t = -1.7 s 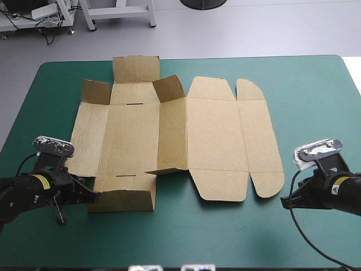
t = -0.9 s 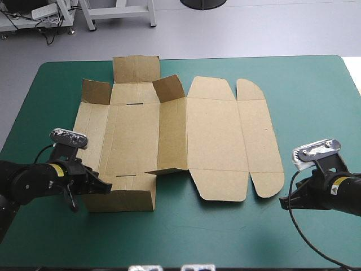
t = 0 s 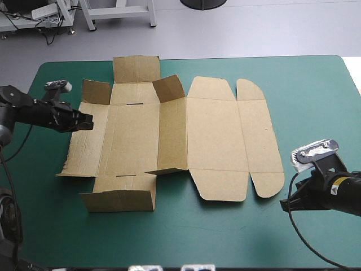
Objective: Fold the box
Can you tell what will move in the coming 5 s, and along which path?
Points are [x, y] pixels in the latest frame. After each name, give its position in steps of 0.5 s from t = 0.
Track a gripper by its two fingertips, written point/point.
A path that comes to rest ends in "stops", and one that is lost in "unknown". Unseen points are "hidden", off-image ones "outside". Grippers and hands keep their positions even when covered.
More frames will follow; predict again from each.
brown cardboard box: [172, 137] [172, 137] [172, 137] [173, 137] [179, 137] [198, 136] [210, 139] [199, 155] [195, 163] [198, 163] [197, 166]
left gripper: [92, 116]/[92, 125] [81, 130]/[74, 140] [73, 142]/[62, 152] [88, 144]/[80, 150] [105, 140]/[102, 143] [119, 114]/[117, 117] [133, 93]/[131, 95] [143, 87]/[142, 86] [155, 82]/[155, 78] [166, 96]/[166, 93] [168, 104]/[168, 101]
right gripper: [293, 199]/[299, 184] [293, 199]/[298, 184] [292, 199]/[298, 185] [292, 199]/[297, 185] [291, 198]/[296, 184] [289, 194]/[295, 179] [288, 187]/[293, 169] [289, 170]/[292, 145] [292, 149]/[294, 118] [284, 114]/[290, 90] [269, 82]/[276, 69]

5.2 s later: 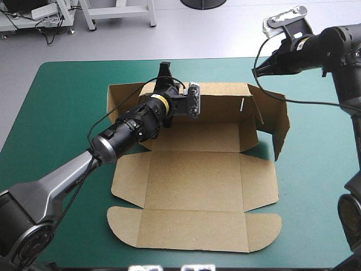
brown cardboard box: [197, 166] [196, 164] [194, 161] [192, 159] [190, 159] [189, 161] [189, 166] [186, 169] stops
left gripper: [169, 104]/[169, 100] [169, 102]/[169, 99] [168, 101]/[168, 98] [168, 100]/[168, 96] [165, 99]/[165, 95] [168, 100]/[168, 97] [173, 109]/[173, 105] [174, 112]/[174, 109] stops
right gripper: [264, 71]/[271, 61] [260, 75]/[265, 68] [256, 80]/[260, 75] [252, 87]/[254, 84] [246, 105]/[246, 102] [248, 130]/[246, 117] [251, 142]/[249, 124] [246, 138]/[252, 127] [233, 146]/[245, 133] [228, 139]/[243, 134] [225, 133]/[239, 131]

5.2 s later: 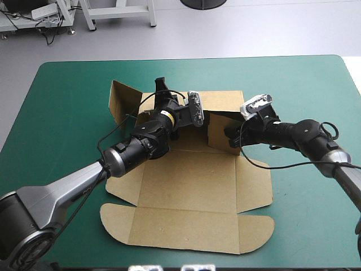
brown cardboard box: [186, 171] [188, 173] [197, 182] [207, 185] [214, 187] [220, 185] [224, 182] [223, 176] [219, 174] [219, 174] [217, 171]
left gripper: [172, 114]/[172, 111] [177, 130]/[173, 108] [184, 153]/[172, 112] [181, 169]/[163, 123] [145, 164]/[123, 127] [115, 151]/[102, 124] [90, 140]/[85, 121] [89, 139]/[83, 120] [87, 138]/[80, 120] [88, 140]/[81, 122] [89, 141]/[83, 123]
right gripper: [225, 132]/[238, 130] [231, 128]/[238, 126] [234, 126]/[238, 124] [234, 127]/[239, 125] [238, 130]/[243, 128] [245, 122]/[250, 121] [249, 116]/[254, 115] [240, 115]/[250, 113] [238, 108]/[256, 102] [237, 119]/[258, 113] [236, 123]/[250, 119]

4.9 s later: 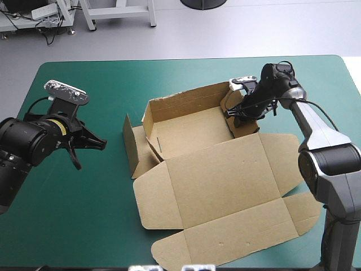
brown cardboard box: [219, 174] [209, 162] [242, 114] [241, 104] [225, 116] [230, 117] [232, 124] [217, 126] [213, 126] [209, 126] [197, 120]
left gripper: [89, 141]/[83, 123] [89, 141]/[83, 123] [93, 125]/[85, 108] [99, 107]/[91, 95] [125, 86]/[124, 83] [143, 92]/[142, 89] [151, 90]/[151, 87] [150, 95]/[150, 91] [153, 96]/[149, 92] [156, 96]/[148, 93] [152, 86]/[139, 81]
right gripper: [237, 126]/[252, 121] [234, 112]/[242, 110] [293, 71]/[301, 71] [300, 60]/[308, 61] [275, 61]/[284, 61] [276, 67]/[285, 67] [266, 73]/[274, 73] [244, 79]/[251, 79] [240, 78]/[247, 78] [237, 77]/[244, 77] [233, 75]/[240, 75]

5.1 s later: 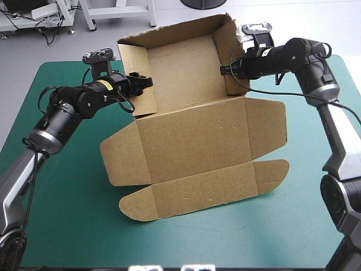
brown cardboard box: [195, 119] [196, 140] [198, 161] [200, 167] [203, 167] [200, 169] [200, 169] [200, 169] [206, 166] [238, 152] [270, 137]
left gripper: [151, 84]/[138, 79] [143, 101]/[129, 99] [148, 118]/[134, 118] [151, 121]/[144, 122] [156, 125]/[141, 124] [159, 126]/[127, 121] [154, 109]/[119, 104] [128, 94]/[108, 91] [90, 149]/[87, 131] [86, 170]/[82, 152] [81, 191]/[76, 172]
right gripper: [232, 75]/[240, 75] [234, 94]/[241, 93] [231, 114]/[239, 113] [231, 120]/[238, 119] [234, 120]/[244, 117] [229, 119]/[249, 114] [228, 110]/[256, 106] [222, 100]/[252, 97] [228, 108]/[253, 105] [269, 106]/[288, 105] [311, 105]/[323, 106]

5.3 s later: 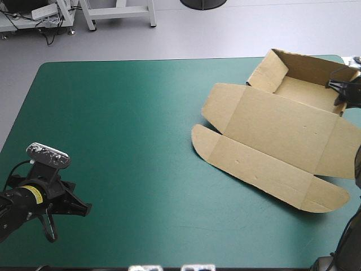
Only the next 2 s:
brown cardboard box: [289, 129] [295, 131] [302, 133] [306, 134] [307, 134]
right gripper: [336, 104]/[344, 107] outside outside outside [334, 69]/[354, 73]

